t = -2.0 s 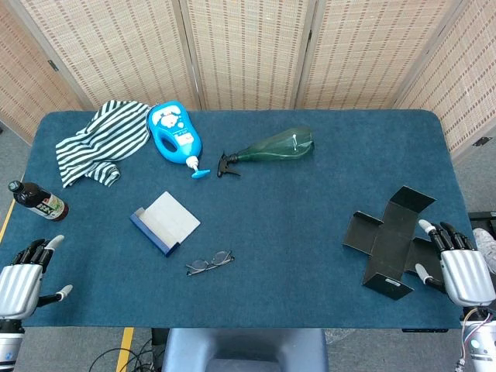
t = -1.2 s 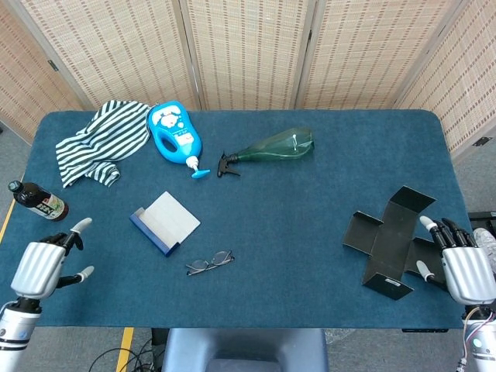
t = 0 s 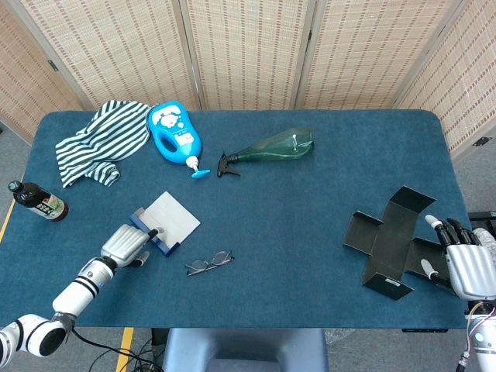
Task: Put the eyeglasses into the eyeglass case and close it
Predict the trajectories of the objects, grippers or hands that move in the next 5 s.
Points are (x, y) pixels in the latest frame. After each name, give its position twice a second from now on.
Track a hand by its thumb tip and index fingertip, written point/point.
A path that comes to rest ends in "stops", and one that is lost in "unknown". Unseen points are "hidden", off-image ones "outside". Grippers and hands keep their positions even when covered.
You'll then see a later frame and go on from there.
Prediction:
blue folding eyeglass case: (165, 223) (150, 239) (140, 243) (140, 243) (152, 257) (156, 262) (156, 263) (155, 259) (160, 247) (168, 234) (169, 234)
left robot hand: (148, 253)/(162, 230) (126, 261)/(136, 243) (113, 252)/(123, 229) (98, 240)/(105, 216) (137, 243)/(144, 222) (137, 257)/(155, 222) (132, 268)/(151, 226) (130, 255)/(146, 215) (149, 228)/(164, 194) (166, 212)/(176, 176) (174, 226)/(189, 192)
right robot hand: (423, 261)/(428, 217) (424, 262)/(429, 218) (425, 263)/(431, 219) (429, 263)/(435, 219) (433, 264)/(441, 220) (429, 262)/(435, 219) (428, 261)/(433, 217) (432, 262)/(438, 218) (436, 263)/(443, 219) (439, 263)/(448, 219) (439, 264)/(448, 220)

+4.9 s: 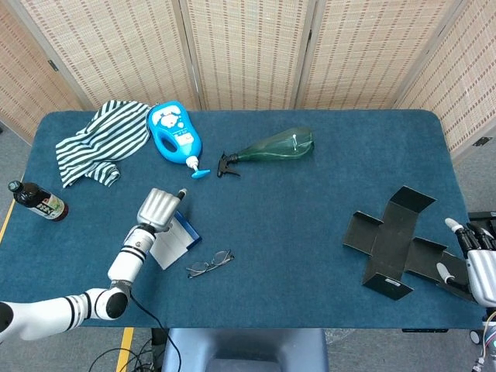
blue folding eyeglass case: (168, 234) (171, 232) (173, 228) stops
left robot hand: (171, 225)/(185, 191) (186, 230)/(202, 196) (189, 219)/(201, 185) (190, 227)/(202, 193) (202, 259)/(219, 229) (211, 279)/(229, 251) (195, 270)/(212, 242) (186, 270)/(201, 242) (198, 267)/(210, 245) (204, 265)/(213, 248) (205, 265)/(212, 251)
right robot hand: (439, 264)/(447, 220) (441, 265)/(449, 221) (442, 265)/(451, 221) (436, 264)/(444, 220) (433, 264)/(440, 220) (434, 265)/(441, 221) (433, 265)/(439, 221) (430, 265)/(436, 220) (435, 266)/(441, 221) stops

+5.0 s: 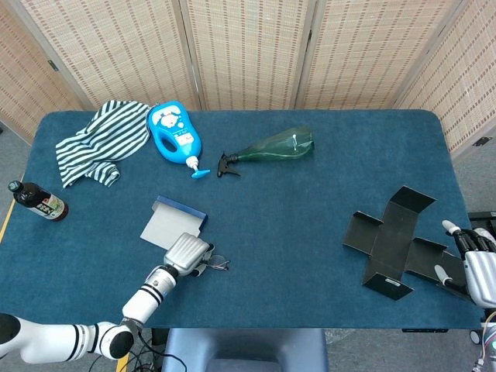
thin-framed eyeglasses: (207, 261) (207, 263) (207, 263) (190, 250) (171, 234) (172, 228) (173, 225) (174, 222) stops
left robot hand: (205, 265)/(212, 251) (205, 266)/(211, 253) (205, 267)/(209, 255) (185, 254)/(191, 240) (164, 239)/(171, 222) (167, 233)/(173, 217) (168, 230)/(175, 212) (167, 228)/(174, 203) (147, 231)/(159, 187) (149, 227)/(161, 184) (154, 223)/(167, 180)

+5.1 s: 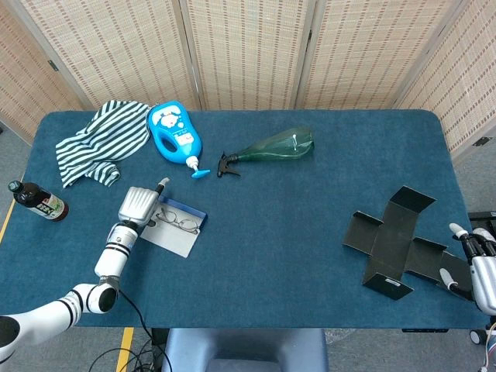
thin-framed eyeglasses: (177, 222) (177, 222) (178, 221) (180, 216) (180, 214) (180, 213) stops
left robot hand: (156, 222)/(168, 180) (165, 234)/(179, 190) (175, 226)/(187, 183) (177, 219)/(187, 176) (177, 218)/(187, 176) (171, 224)/(183, 180) (170, 246)/(186, 204) (177, 254)/(195, 215) (178, 255)/(196, 217) (179, 254)/(196, 216) (181, 250)/(194, 210)

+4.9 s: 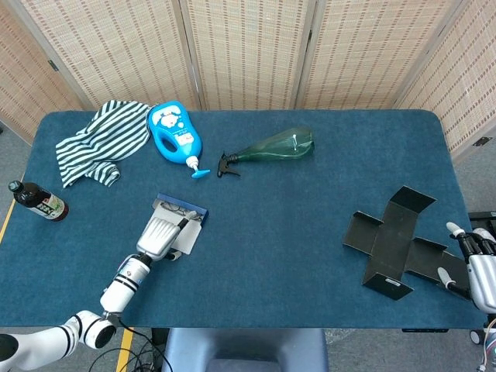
blue folding eyeglass case: (175, 223) (177, 212) (178, 204) (179, 200) (178, 199) (171, 212) (145, 237) (142, 223) (140, 215) stops
thin-framed eyeglasses: (181, 212) (181, 201) (180, 197) (180, 194) (180, 192) (171, 206) (146, 235) (143, 222) hidden hidden hidden
left robot hand: (181, 253)/(195, 213) (181, 239)/(191, 199) (181, 222)/(185, 191) (175, 218)/(177, 196) (171, 218)/(172, 202) (161, 230)/(161, 215) (135, 251)/(138, 235) (136, 231)/(138, 215) (134, 216)/(137, 196) (131, 213)/(137, 185) (138, 224)/(146, 195)

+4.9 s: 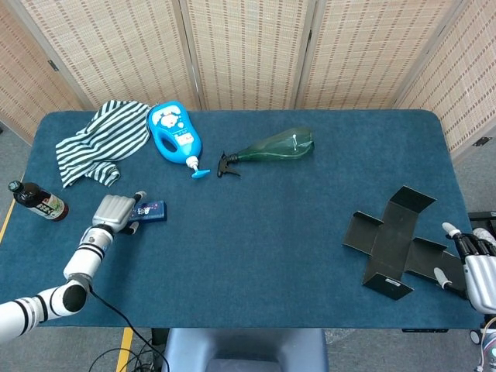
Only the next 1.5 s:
left robot hand: (137, 223)/(145, 195) (144, 227)/(151, 199) (149, 231)/(158, 192) (111, 232)/(108, 192)
right robot hand: (436, 269)/(444, 224) (437, 269)/(446, 224) (438, 269)/(446, 224) (429, 265)/(434, 221)

